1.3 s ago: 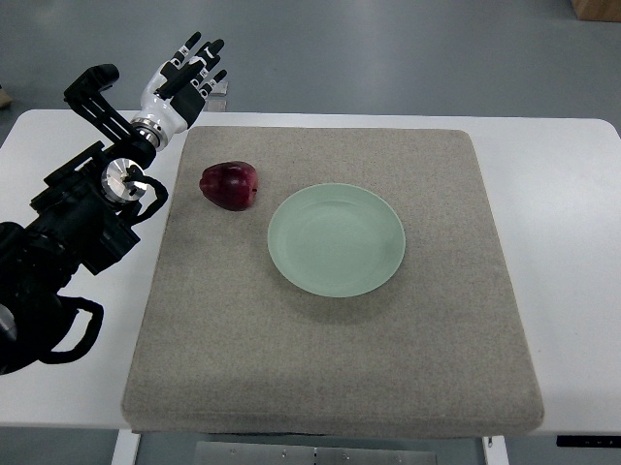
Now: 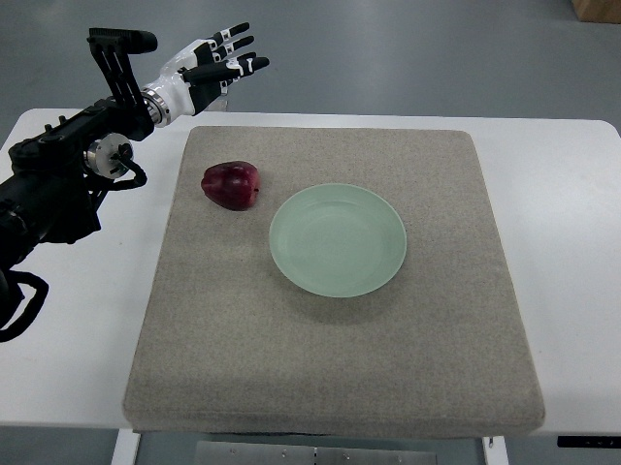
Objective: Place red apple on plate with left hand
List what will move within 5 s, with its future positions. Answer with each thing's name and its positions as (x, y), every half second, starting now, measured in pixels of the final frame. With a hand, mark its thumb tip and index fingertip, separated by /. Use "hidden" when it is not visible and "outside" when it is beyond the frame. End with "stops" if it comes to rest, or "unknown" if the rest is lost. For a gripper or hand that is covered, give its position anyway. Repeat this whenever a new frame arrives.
dark red apple: (230, 185) (230, 185) (230, 185) (230, 185) (230, 185) (228, 187) (227, 189) (230, 188) (237, 180) (267, 175) (318, 200)
black and white robot hand: (268, 61)/(247, 25) (292, 120)/(298, 61) (254, 168)/(288, 106) (236, 193)/(283, 138) (222, 207)/(274, 158) (207, 213)/(258, 166) (207, 215)/(254, 171) (213, 210)/(256, 170) (222, 203)/(263, 163) (253, 198)/(294, 156) (302, 224)/(347, 182)

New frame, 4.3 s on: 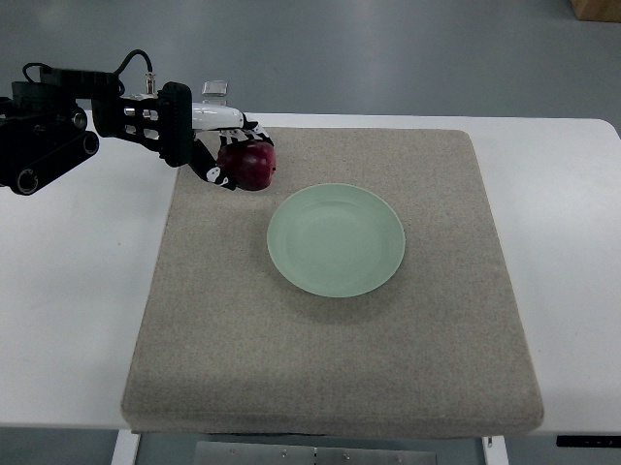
dark red apple: (246, 165) (297, 190) (347, 215) (344, 225) (340, 231) (339, 224) (338, 217) stops
light green plate: (336, 239) (336, 239) (336, 239) (336, 239) (335, 238) (334, 232) (332, 226) stops
black and white robot hand: (233, 188)/(273, 145) (282, 213)/(325, 171) (330, 238)/(377, 197) (325, 248)/(373, 207) (320, 251)/(368, 209) (314, 230)/(360, 180) (308, 209)/(352, 150) (304, 156)/(330, 87) (294, 75)/(281, 12) (275, 37)/(241, 0) (262, 22)/(225, 1)

